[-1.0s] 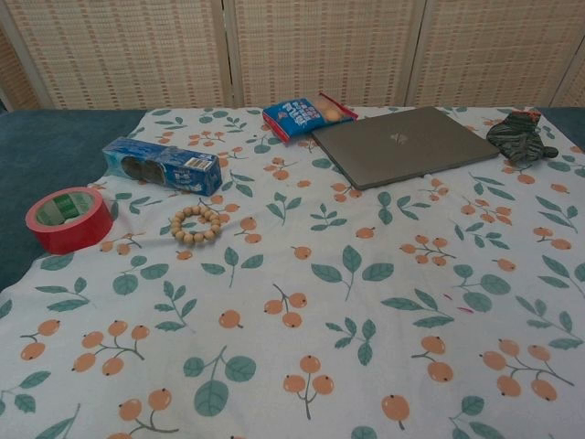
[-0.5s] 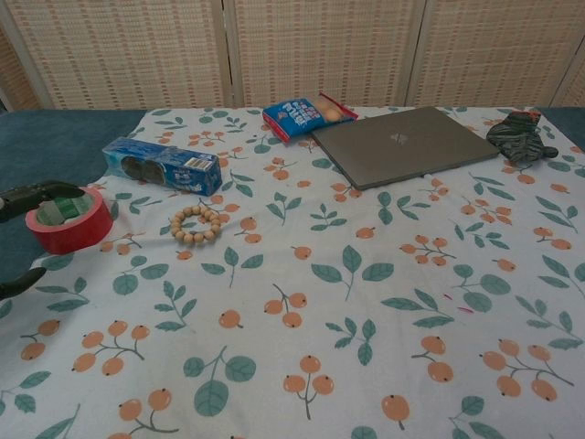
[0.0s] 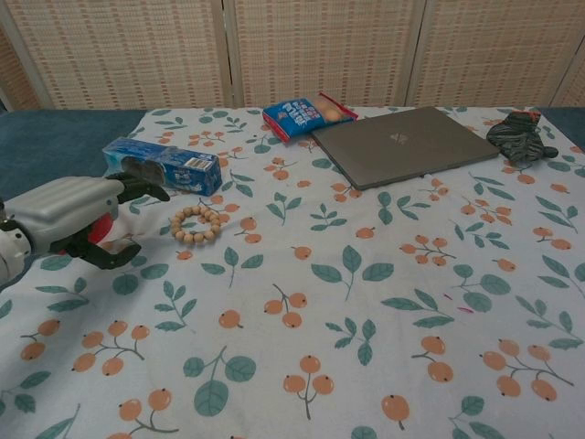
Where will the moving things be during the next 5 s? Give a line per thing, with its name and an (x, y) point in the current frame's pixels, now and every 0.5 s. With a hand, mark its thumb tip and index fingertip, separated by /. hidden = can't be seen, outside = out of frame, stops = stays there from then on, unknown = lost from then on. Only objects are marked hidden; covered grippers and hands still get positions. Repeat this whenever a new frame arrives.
wooden bead bracelet: (196, 225) (196, 225) (176, 226) (158, 207) (151, 171) (177, 127) (163, 140) (158, 143) (157, 144) (164, 148) (172, 155)
five-fingered robot hand: (139, 247)/(168, 199) (181, 253)/(200, 222) (174, 243)/(177, 227) (168, 210)/(168, 196) (162, 160)/(163, 154) (181, 108)/(184, 106) (174, 120)/(165, 115) (166, 109)/(167, 124) (156, 108)/(169, 128) (158, 113)/(175, 132) (178, 136)/(190, 141)

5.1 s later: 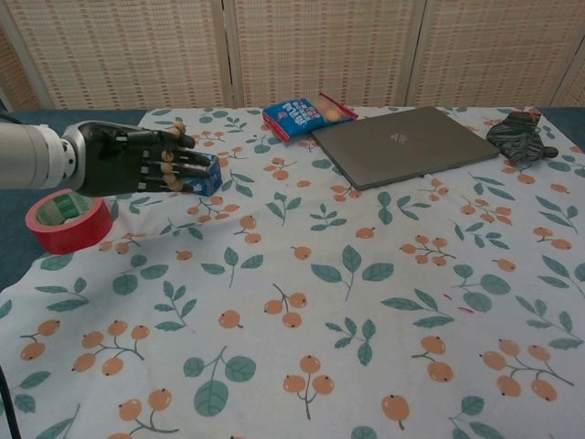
wooden bead bracelet: (174, 156) (171, 153) (168, 151) (169, 156) (174, 156) (178, 164) (184, 168) (182, 175) (185, 199) (199, 233) (200, 237)
five-fingered robot hand: (183, 141)/(194, 143) (177, 128)/(188, 139) (174, 109)/(176, 133) (170, 123)/(178, 136) (173, 123)/(183, 135) (180, 136)/(190, 143) (193, 153)/(208, 152) (187, 162)/(211, 165) (176, 190)/(207, 196) (164, 229)/(207, 223) (160, 221)/(193, 187)

